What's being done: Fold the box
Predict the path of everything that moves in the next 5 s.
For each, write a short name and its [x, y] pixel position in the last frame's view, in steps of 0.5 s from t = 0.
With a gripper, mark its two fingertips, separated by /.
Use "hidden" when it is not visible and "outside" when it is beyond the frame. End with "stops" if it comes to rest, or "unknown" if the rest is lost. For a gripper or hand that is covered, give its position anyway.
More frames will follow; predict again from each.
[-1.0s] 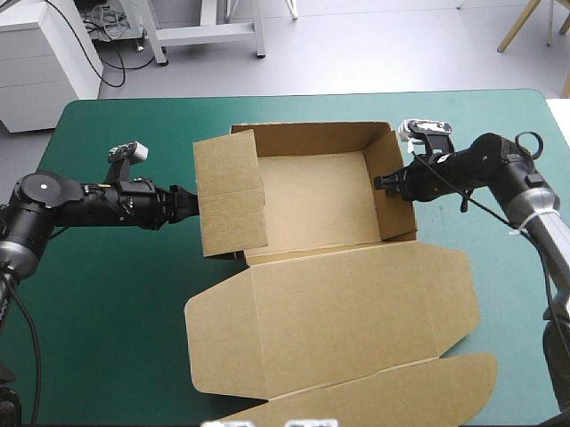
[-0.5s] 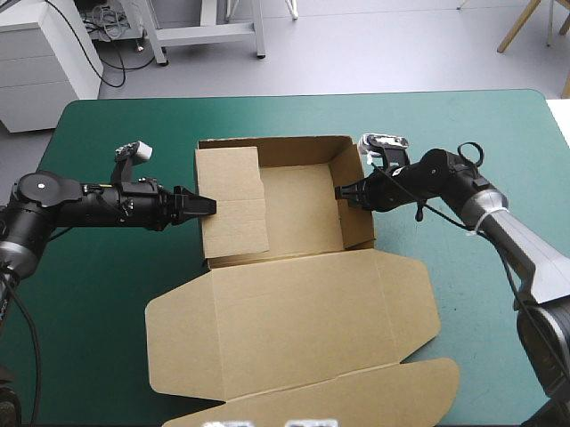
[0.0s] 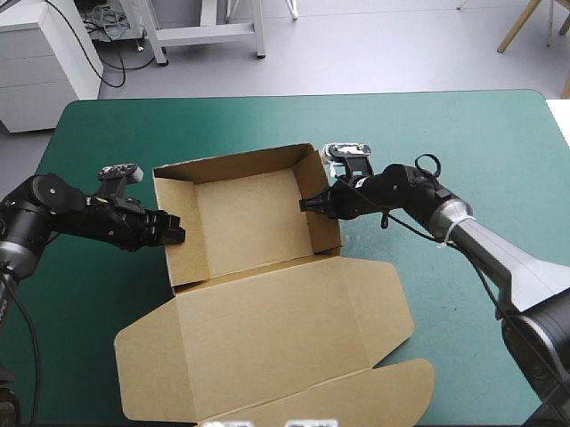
brown cardboard box: [266, 300] [256, 304] [270, 303] [288, 301] [293, 303] stops
left gripper: [184, 232]/[183, 238] [166, 246]/[164, 251] [188, 232]/[185, 237] [218, 213]/[216, 219] [230, 211]/[227, 217] [245, 208]/[242, 214] [247, 190]/[244, 196] [216, 122]/[213, 128] [174, 128]/[170, 136] [144, 189]/[140, 197] [136, 295]/[133, 301]
right gripper: [313, 211]/[314, 205] [306, 220]/[308, 214] [330, 221]/[333, 215] [361, 220]/[364, 215] [368, 228]/[372, 223] [364, 230]/[368, 228] [358, 208]/[362, 207] [371, 172]/[377, 171] [368, 185]/[374, 184] [363, 209]/[379, 209] [364, 226]/[384, 226]

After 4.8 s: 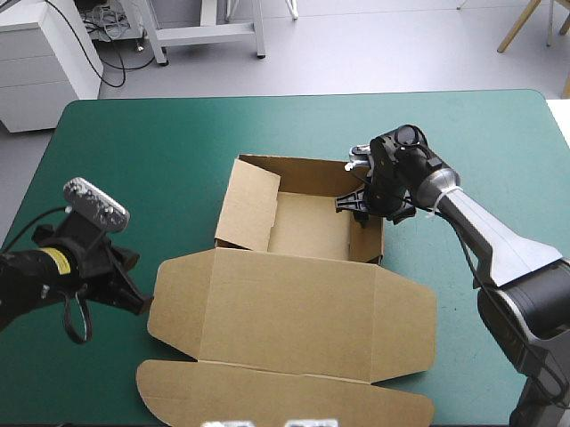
brown cardboard box: [292, 302] [294, 303] [347, 294] [450, 271] [494, 271] [494, 272] [496, 272] stops
left gripper: [138, 255]/[135, 262] [133, 340]/[130, 346] [127, 369]/[123, 375] [124, 370]/[120, 376] stops
right gripper: [361, 225]/[390, 225] [368, 228]/[378, 227] [417, 215]/[423, 214] [509, 196]/[514, 196] outside outside outside outside outside outside [492, 353]/[529, 355]

